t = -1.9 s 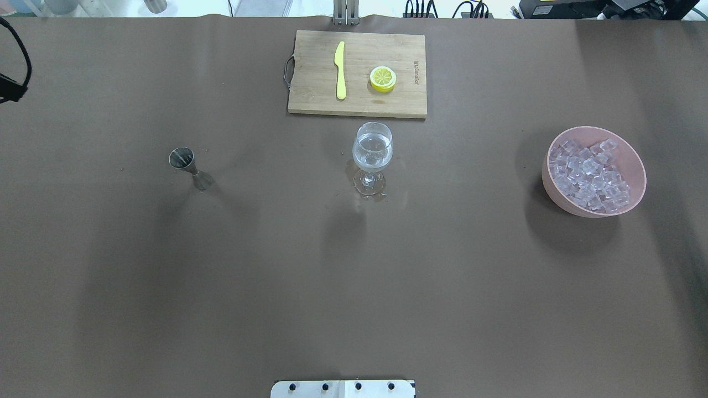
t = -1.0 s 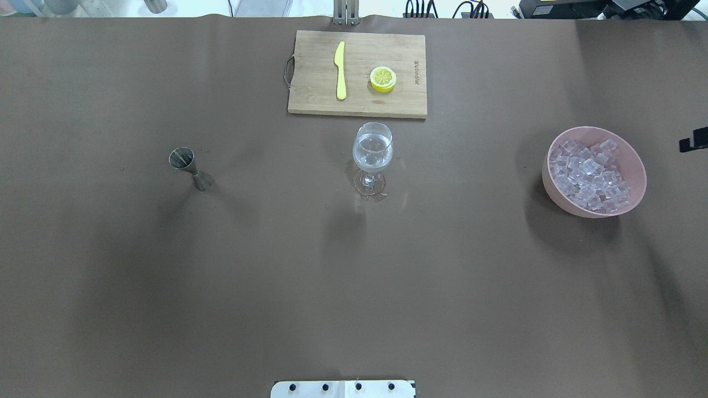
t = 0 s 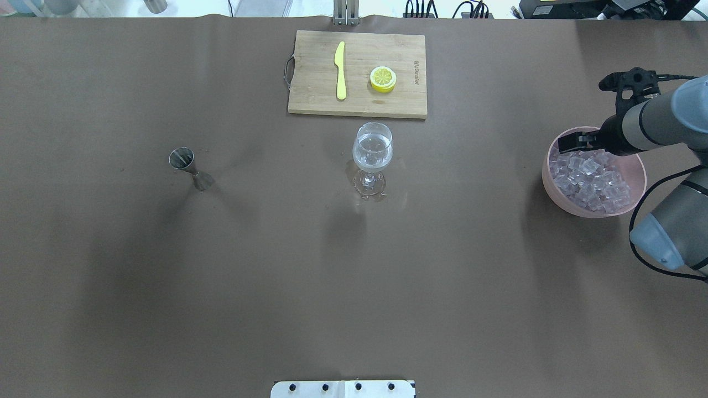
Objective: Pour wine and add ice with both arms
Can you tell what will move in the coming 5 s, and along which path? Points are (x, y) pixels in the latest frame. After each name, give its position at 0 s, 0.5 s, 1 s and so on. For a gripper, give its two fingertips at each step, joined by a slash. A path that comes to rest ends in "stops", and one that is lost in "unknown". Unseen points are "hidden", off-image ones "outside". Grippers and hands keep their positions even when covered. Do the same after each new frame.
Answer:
clear ice cube: (576, 165) (576, 165) (576, 165) (577, 165) (578, 165) (568, 155) (526, 132) (453, 132) (409, 142) (393, 141) (376, 141)
robot's right gripper: (569, 146)/(612, 143) (570, 148)/(613, 145) (584, 159)/(621, 157) (583, 164)/(609, 162) (585, 163)/(600, 162) (576, 153)/(592, 152) (522, 119)/(537, 119) (444, 122)/(461, 125) (393, 132)/(411, 136) (371, 129)/(388, 133) (367, 127)/(384, 131)

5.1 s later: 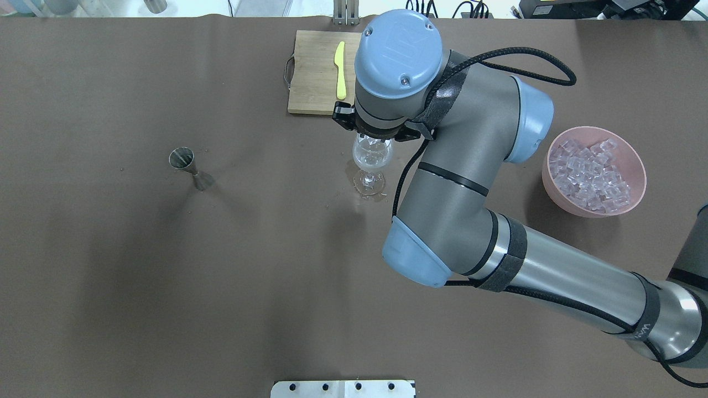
robot's right gripper: (367, 127)/(384, 131) (369, 126)/(388, 130) (359, 119)/(399, 128) (357, 113)/(407, 123) (426, 78)/(478, 89) (573, 60)/(625, 64) outside outside outside outside outside

